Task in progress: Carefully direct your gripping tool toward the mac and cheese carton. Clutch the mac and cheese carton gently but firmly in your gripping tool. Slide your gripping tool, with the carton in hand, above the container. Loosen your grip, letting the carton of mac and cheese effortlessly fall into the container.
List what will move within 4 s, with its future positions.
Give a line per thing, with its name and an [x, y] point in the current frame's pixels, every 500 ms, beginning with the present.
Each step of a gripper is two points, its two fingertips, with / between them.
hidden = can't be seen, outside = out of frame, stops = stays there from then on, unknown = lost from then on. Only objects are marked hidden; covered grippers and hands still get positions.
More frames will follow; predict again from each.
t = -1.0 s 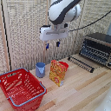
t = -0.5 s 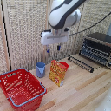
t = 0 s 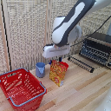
yellow and orange mac and cheese carton: [57, 73] [57, 73] [57, 72] [59, 67] [56, 57] [46, 49] [36, 45] [24, 59] [19, 77]
gripper: [61, 60]/[53, 62] [60, 66]/[51, 68] [59, 66]/[52, 68] [59, 62]/[56, 63] [57, 49]/[54, 50] [46, 42]/[42, 42] [35, 36]/[31, 36] [24, 47]/[19, 48] [17, 69]/[12, 70]

